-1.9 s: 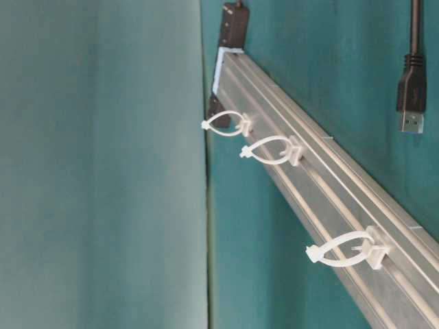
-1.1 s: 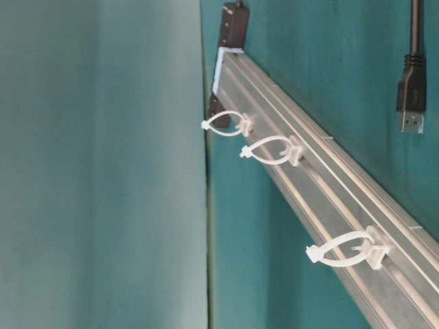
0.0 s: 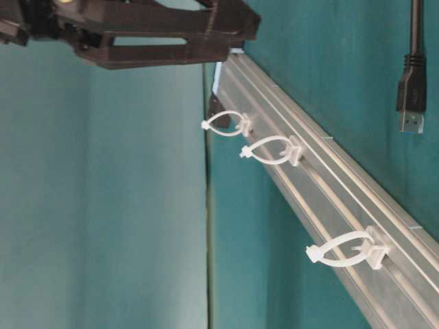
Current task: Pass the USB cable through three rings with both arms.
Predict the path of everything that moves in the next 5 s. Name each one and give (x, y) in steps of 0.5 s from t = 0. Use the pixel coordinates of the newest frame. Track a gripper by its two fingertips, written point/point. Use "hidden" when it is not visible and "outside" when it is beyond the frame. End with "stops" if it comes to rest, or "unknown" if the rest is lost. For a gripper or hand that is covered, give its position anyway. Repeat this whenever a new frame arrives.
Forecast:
black USB cable: (413, 77) (413, 77) (413, 77) (413, 77) (415, 77) (419, 77) (422, 77) (416, 73) (330, 83) (198, 73) (70, 64)
right gripper: (258, 27)/(227, 52) (337, 42)/(293, 58) (407, 13)/(351, 35) (437, 4)/(381, 31) (438, 10)/(395, 32) (438, 17)/(409, 31) (438, 23)/(424, 30) (433, 23)/(419, 29) (347, 35)/(336, 39) (211, 29)/(204, 34) (81, 25)/(78, 30)

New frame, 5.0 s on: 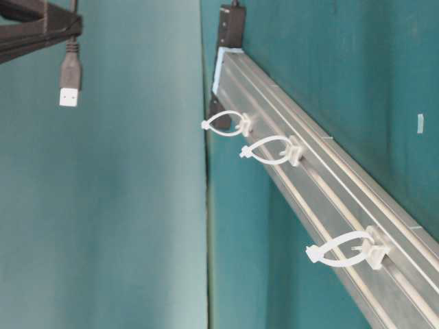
black USB cable: (71, 63) (68, 77) (128, 74) (164, 72) (190, 73) (198, 80) (202, 74) (201, 78) (207, 88) (215, 100) (222, 112)
right gripper: (82, 23)/(78, 29) (74, 54)/(71, 59) (131, 59)/(128, 65) (165, 60)/(162, 66) (191, 62)/(188, 69) (199, 69)/(196, 75) (203, 63)/(201, 70) (202, 67)/(200, 74) (209, 77)/(206, 84) (218, 89)/(214, 96) (227, 102)/(224, 110)

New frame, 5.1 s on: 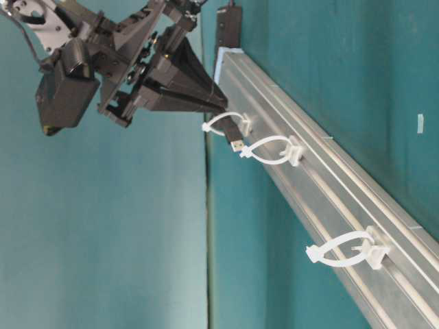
black USB cable: (222, 113) (221, 116) (221, 117) (222, 118) (222, 119) (223, 120) (223, 120) (223, 120) (225, 129) (217, 133) (215, 134)
right gripper: (227, 103)/(224, 110) (225, 106)/(221, 113) (224, 107)/(220, 114) (225, 108)/(221, 115) (226, 109)/(221, 116) (226, 110)/(222, 117) (226, 110)/(222, 117) (226, 111)/(222, 118) (235, 101)/(214, 120) (218, 105)/(191, 124) (226, 126)/(196, 145)
left gripper: outside (78, 278)/(94, 282) (151, 203)/(154, 221) (212, 151)/(207, 174) (234, 137)/(224, 164) (245, 127)/(232, 151) (248, 138)/(236, 145) (249, 138)/(239, 144) (251, 150)/(242, 154) (244, 174)/(233, 178) (238, 178)/(228, 182)

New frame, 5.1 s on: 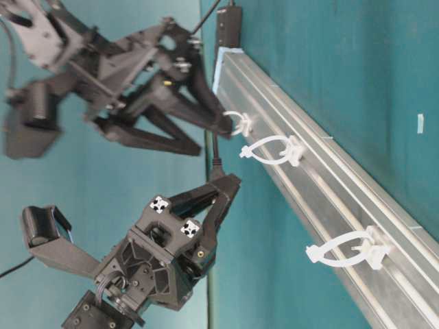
black USB cable: (215, 134) (215, 134) (215, 134) (216, 134) (221, 136) (230, 133) (236, 128) (242, 123) (248, 122) (255, 124) (261, 126)
right gripper: (229, 131)/(199, 151) (229, 137)/(209, 152) (229, 143)/(218, 153) (230, 146)/(225, 153) (233, 142)/(229, 148) (240, 130)/(235, 136) (245, 123)/(238, 132) (250, 117)/(242, 127) (255, 114)/(246, 125) (261, 115)/(253, 124) (266, 115)/(259, 124)
left gripper: (237, 178)/(227, 182) (237, 178)/(227, 182) (237, 178)/(227, 182) (238, 180)/(230, 186) (244, 197)/(243, 208) (255, 228)/(252, 239) outside outside outside outside outside

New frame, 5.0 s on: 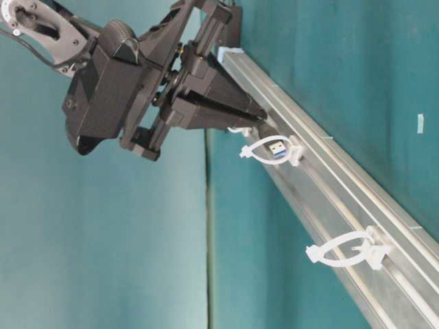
black USB cable: (261, 126) (263, 129) (266, 144) (265, 153) (263, 156) (261, 159) (259, 158) (260, 157) (262, 161) (265, 169) (268, 175)
right gripper: (265, 115)/(259, 123) (267, 119)/(261, 128) (272, 133)/(263, 142) (272, 139)/(262, 149) (270, 142)/(259, 151) (267, 144)/(257, 153) (266, 145)/(256, 154) (267, 144)/(257, 153) (271, 141)/(253, 151) (279, 144)/(249, 161) (289, 152)/(250, 178)
left gripper: outside outside outside (151, 300)/(176, 304) (191, 245)/(209, 262) (242, 177)/(251, 209) (263, 153)/(267, 180) (267, 155)/(268, 173) (272, 164)/(272, 179) (278, 177)/(279, 191) (284, 190)/(287, 203)

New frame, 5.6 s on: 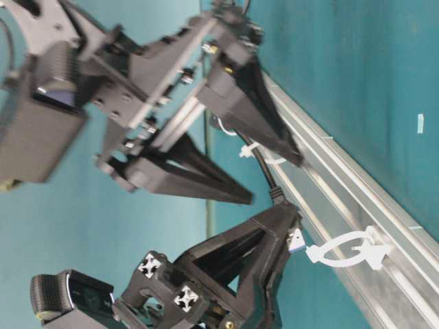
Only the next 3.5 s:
black USB cable: (272, 184) (270, 181) (272, 185) (274, 184) (278, 182) (286, 186) (297, 194) (308, 201)
right gripper: (300, 161)/(250, 199) (300, 167)/(270, 191) (290, 182)/(281, 190) (291, 178)/(282, 185) (291, 175)/(280, 183) (297, 178)/(286, 186) (307, 185)/(295, 194) (318, 192)/(305, 201)
left gripper: (292, 205)/(296, 217) (290, 202)/(294, 214) (293, 204)/(297, 216) (290, 202)/(294, 220) (280, 213)/(293, 238) outside outside outside

